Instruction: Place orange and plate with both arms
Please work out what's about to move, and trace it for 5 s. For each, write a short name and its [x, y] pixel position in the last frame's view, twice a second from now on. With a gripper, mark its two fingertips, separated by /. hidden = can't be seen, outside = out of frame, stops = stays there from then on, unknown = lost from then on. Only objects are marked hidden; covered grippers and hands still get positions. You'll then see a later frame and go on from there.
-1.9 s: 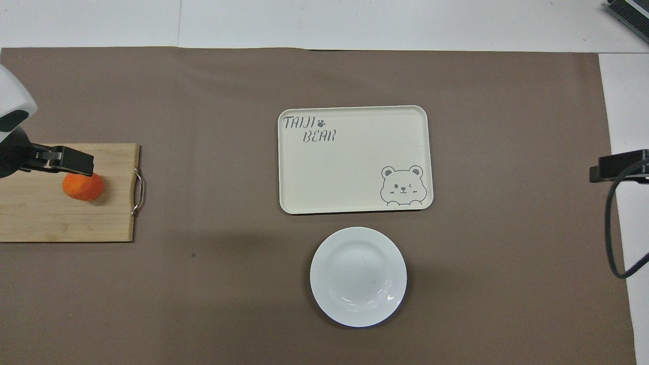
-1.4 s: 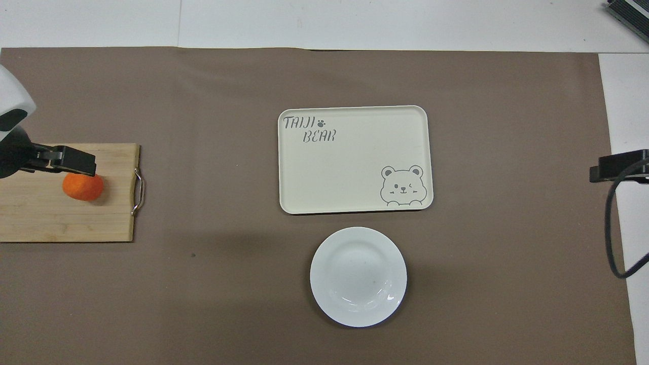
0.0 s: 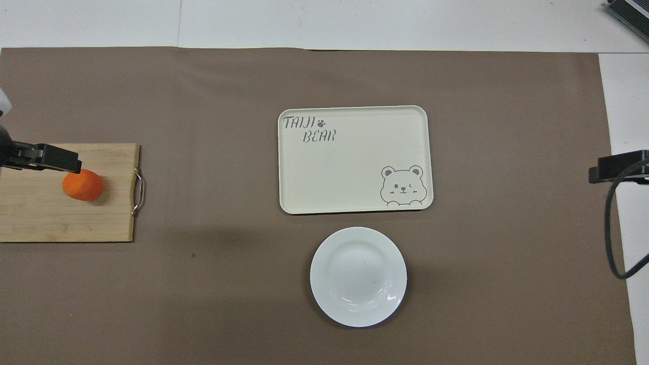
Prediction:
orange: [83, 186] [83, 186] [83, 186] [83, 186] [83, 185] [75, 177] [71, 160] [83, 149] [95, 155] [117, 168] [196, 201]
robot's left gripper: [73, 166]/[18, 163] [59, 166]/[8, 161] [62, 173]/[18, 164] [91, 174]/[53, 166] [99, 183]/[65, 173] [95, 184]/[68, 176] [90, 160]/[59, 155] [109, 152]/[74, 150] [111, 160]/[70, 157] [144, 172]/[103, 169] [224, 202]/[185, 198]
robot's right gripper: outside/[601, 178] [645, 190]/[588, 184] [648, 191]/[591, 184] [648, 191]/[591, 184] [648, 191]/[591, 184] [648, 191]/[591, 184] outside/[592, 186] [644, 182]/[584, 183] [641, 183]/[582, 184] [633, 183]/[574, 185] [633, 179]/[574, 181]

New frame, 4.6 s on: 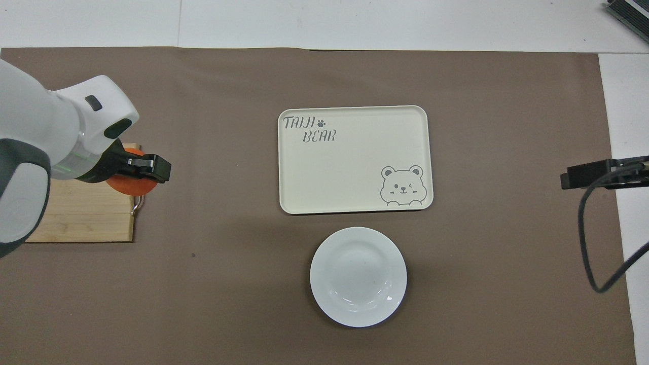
orange: [132, 171] [217, 211] hidden hidden hidden hidden hidden hidden [358, 254] [350, 258] [345, 261]
robot's left gripper: [161, 176]/[121, 173] [242, 212]/[203, 208] [299, 251]/[260, 243] [325, 264]/[291, 256] [348, 276]/[317, 267] [369, 287]/[340, 278] [376, 286]/[341, 276] [343, 241]/[303, 238] [285, 191]/[244, 194] [207, 162]/[165, 164] [166, 151]/[122, 157]
robot's right gripper: [633, 182]/[574, 183] [634, 180]/[575, 181] [633, 179]/[575, 180] [632, 176]/[574, 176] [638, 177]/[580, 178] [635, 173]/[577, 175] [625, 171]/[568, 174] [602, 183]/[549, 185] [542, 218]/[503, 223] [475, 252]/[448, 255] [431, 265]/[409, 268]

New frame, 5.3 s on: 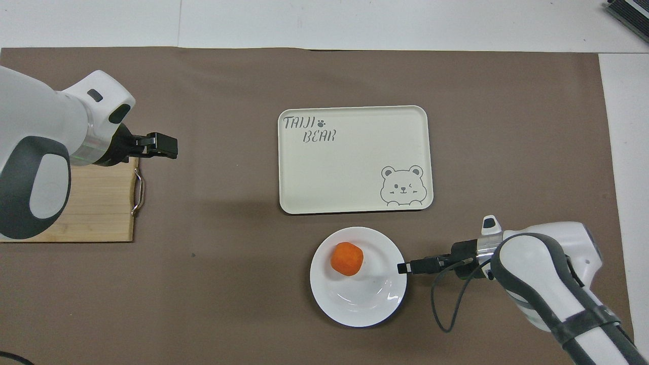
orange: [347, 259] [345, 262] [346, 258] [343, 248] [337, 226] [340, 186] [343, 141] [337, 144] [340, 149] stops
white round plate: [358, 277] [358, 277] [357, 276] [354, 269] [351, 244] [353, 204] [355, 157] [350, 160] [353, 165] stops
robot's left gripper: [171, 152]/[127, 156] [168, 149]/[123, 153] [111, 150]/[63, 150] [77, 161]/[23, 157] stops
robot's right gripper: [419, 267]/[401, 269] [404, 271]/[386, 271] [389, 274]/[382, 274] [385, 269]/[384, 269] [379, 250]/[378, 251] [392, 195]/[391, 195] [386, 156]/[385, 156] [380, 160]/[379, 160] [383, 165]/[382, 165] [398, 164]/[385, 163] [444, 154]/[418, 154]

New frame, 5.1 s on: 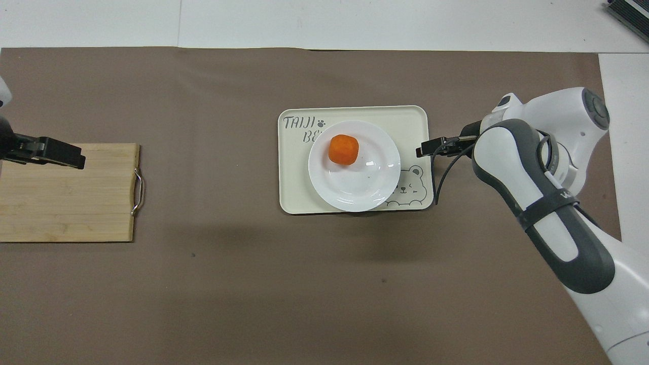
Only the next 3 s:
robot's right gripper: [450, 153]/[422, 153] [517, 151]/[479, 148] [584, 162]/[538, 158] outside/[602, 173] outside/[601, 191] stops

